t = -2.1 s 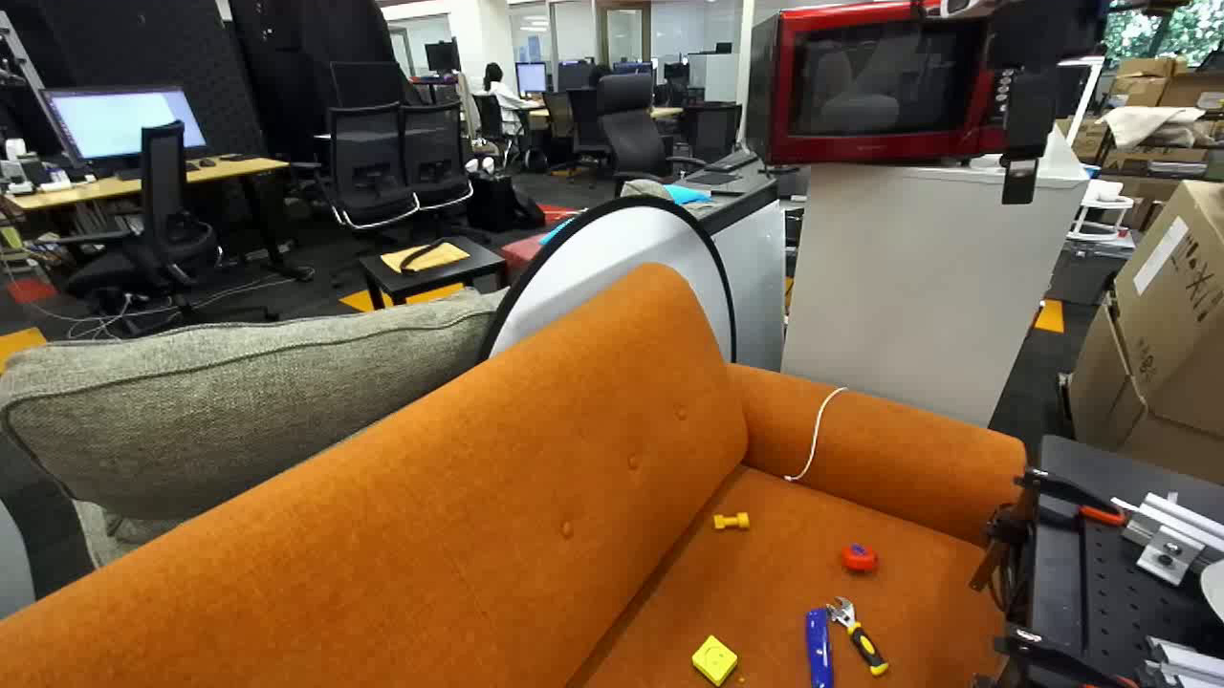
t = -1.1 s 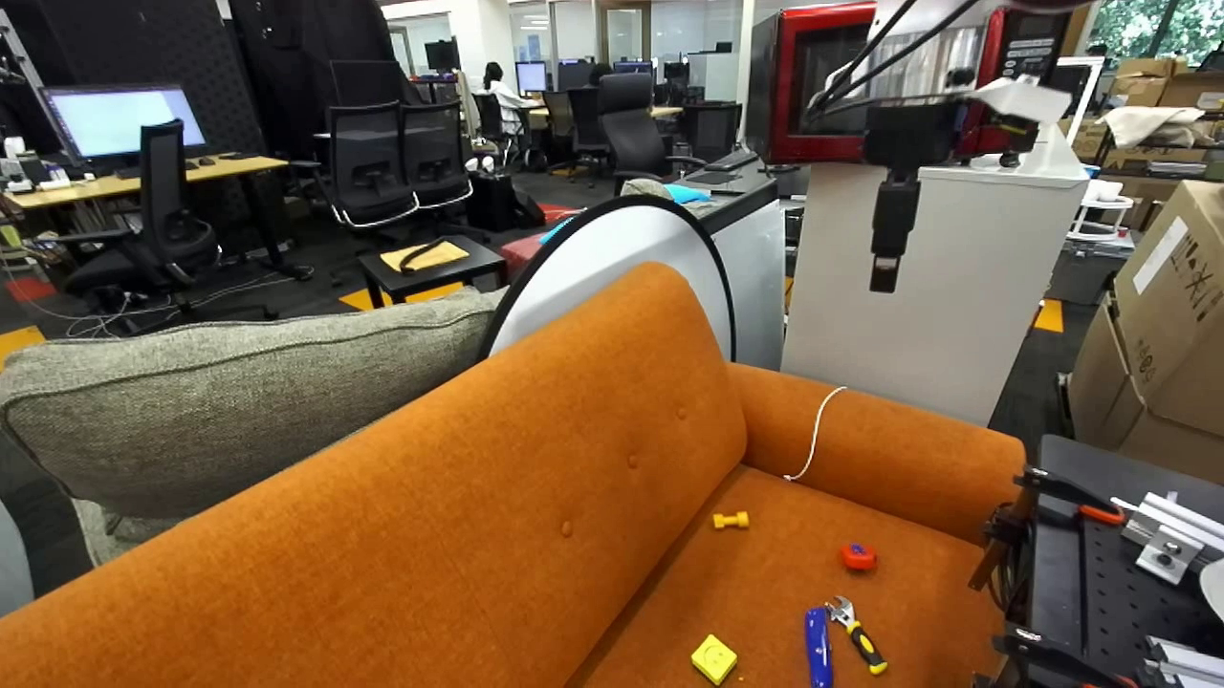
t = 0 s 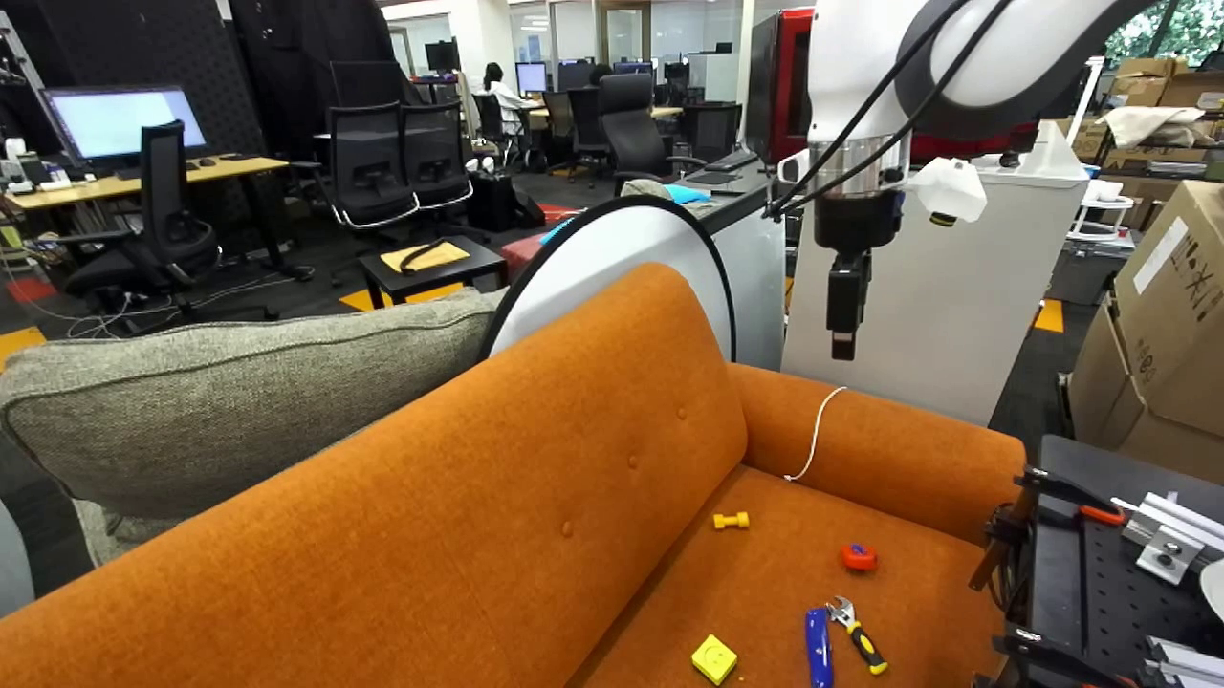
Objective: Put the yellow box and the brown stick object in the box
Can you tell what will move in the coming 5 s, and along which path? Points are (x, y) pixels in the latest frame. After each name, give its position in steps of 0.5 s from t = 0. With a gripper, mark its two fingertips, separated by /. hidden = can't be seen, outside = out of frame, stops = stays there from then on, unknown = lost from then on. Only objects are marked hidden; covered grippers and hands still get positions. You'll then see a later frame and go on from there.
gripper: (850, 319)/(843, 353) (798, 427)/(801, 467) (783, 460)/(789, 499) (781, 493)/(782, 532) (750, 570)/(748, 610) (746, 563)/(744, 603) (729, 602)/(722, 641) (718, 641)/(705, 682) (718, 639)/(704, 680) (720, 627)/(701, 668) (750, 646)/outside

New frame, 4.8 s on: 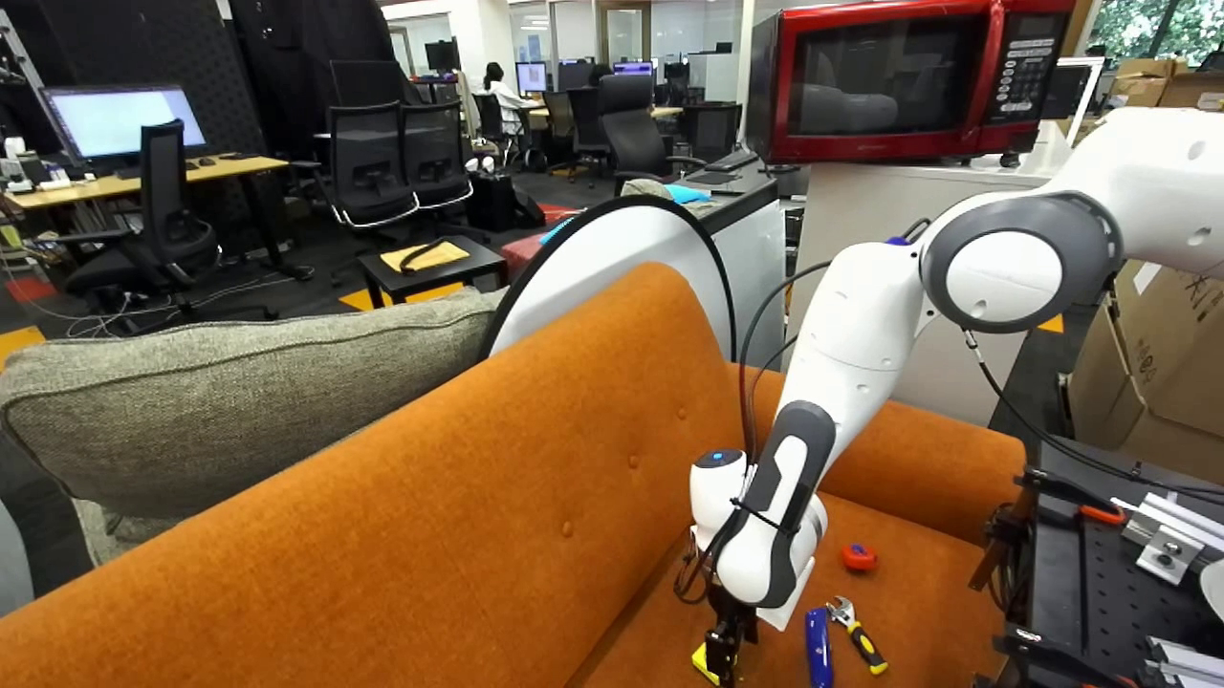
gripper: (748, 639)/(729, 681) (732, 642)/(711, 685) (719, 649)/(702, 682) (710, 650)/(698, 673) outside outside outside outside outside (757, 680)/outside outside

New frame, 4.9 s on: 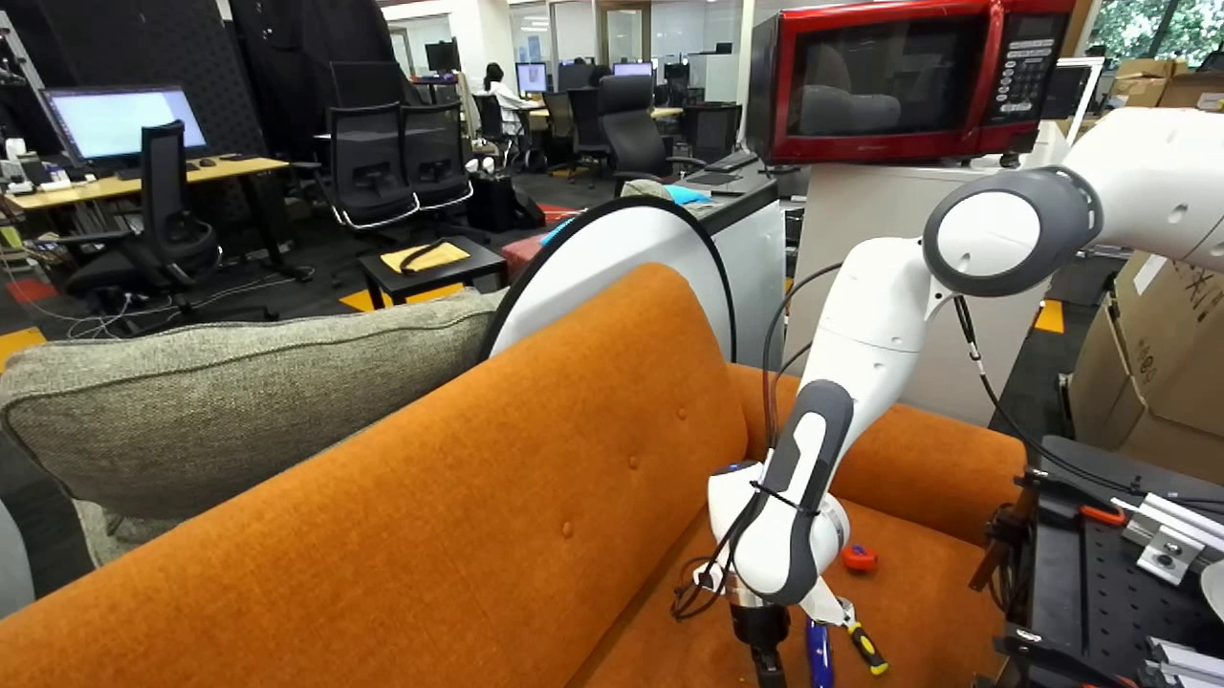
brown stick: hidden hidden hidden hidden hidden (694, 685) (664, 671) hidden hidden hidden hidden
gripper: outside outside outside outside outside outside (708, 672)/(708, 681) outside outside outside outside

